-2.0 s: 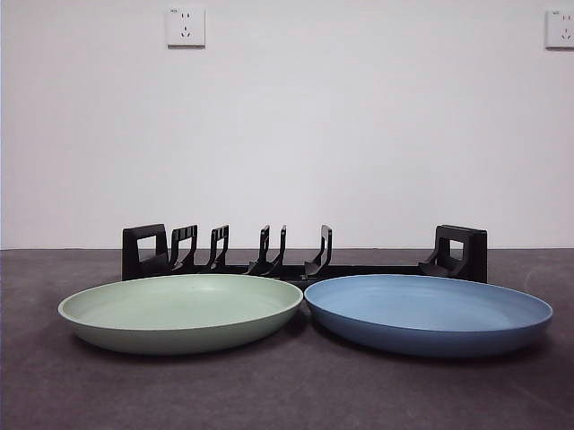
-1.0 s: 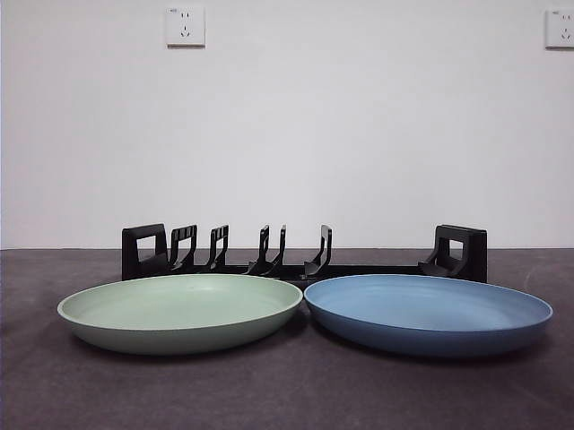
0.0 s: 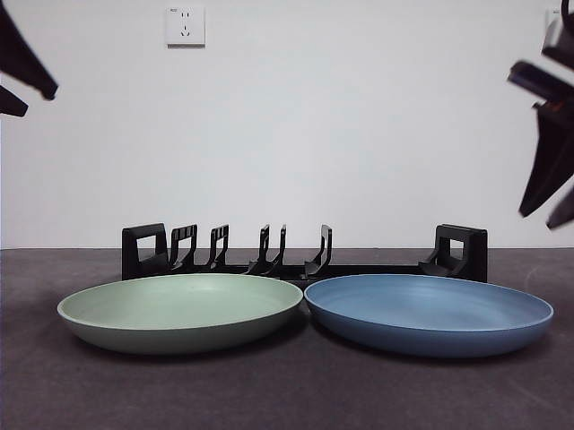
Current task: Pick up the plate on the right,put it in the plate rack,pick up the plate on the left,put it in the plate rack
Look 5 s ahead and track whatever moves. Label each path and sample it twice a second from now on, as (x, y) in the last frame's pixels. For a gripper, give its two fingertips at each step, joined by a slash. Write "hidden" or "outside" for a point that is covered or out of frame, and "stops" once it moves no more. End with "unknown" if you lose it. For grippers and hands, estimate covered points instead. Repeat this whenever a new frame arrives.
blue plate: (428, 314) (428, 314) (429, 315) (425, 244) (395, 177) (369, 171) (336, 171) (304, 99) (224, 61) (216, 105) (220, 148)
left gripper: (53, 94)/(25, 111) (114, 7)/(80, 35) (171, 20)/(137, 48) (249, 82)/(231, 109) (307, 132)/(308, 167) (329, 159)/(329, 178) (326, 168)/(326, 183) (336, 52)/(331, 64) (245, 0)/(238, 0) (226, 32)/(219, 38) (235, 81)/(228, 84)
right gripper: (523, 214)/(550, 227) (501, 278)/(554, 301) (522, 317)/(532, 321) (524, 242)/(533, 248) (501, 180)/(510, 188) (475, 165)/(484, 173) (441, 81)/(476, 114) outside outside outside outside

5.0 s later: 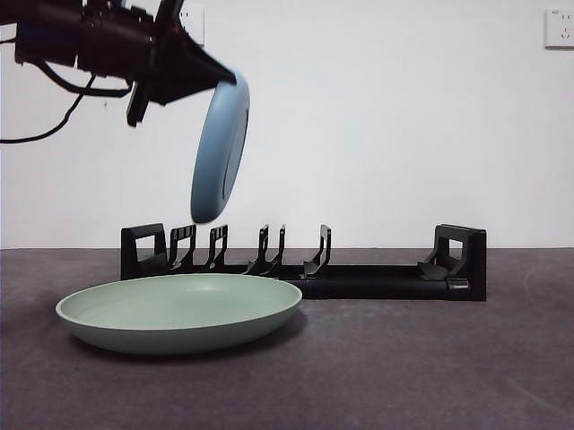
blue plate: (221, 146) (210, 189) (208, 199) stops
green plate: (180, 314) (180, 314) (180, 314) (180, 314) (180, 314) (180, 314) (182, 320) (250, 257) (323, 166) (338, 167) (379, 122)
left gripper: (235, 79)/(228, 82) (232, 122)/(226, 127) (235, 142)/(207, 158) (238, 61)/(201, 83) outside outside outside outside (304, 166)/(310, 220) (331, 170)/(329, 189) (393, 107)/(386, 121)
right gripper: outside outside outside (457, 0)/(481, 22) (343, 136)/(389, 177) (271, 299)/(309, 323) (300, 321)/(306, 324) (364, 247)/(371, 251) (426, 161)/(434, 167) (437, 143)/(446, 150) outside

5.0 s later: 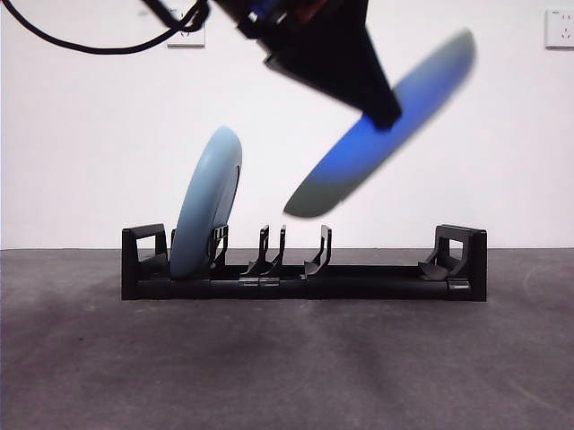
green plate: (381, 125) (335, 71) (307, 100) (310, 145) (315, 165) (311, 193) (320, 208) stops
left gripper: (395, 110)/(387, 125) (351, 20)/(344, 25) (321, 45)/(314, 50) (323, 96)/(316, 99) (328, 118)/(321, 122) (328, 146)/(318, 151) (338, 141)/(317, 151) (357, 113)/(328, 129) outside outside outside

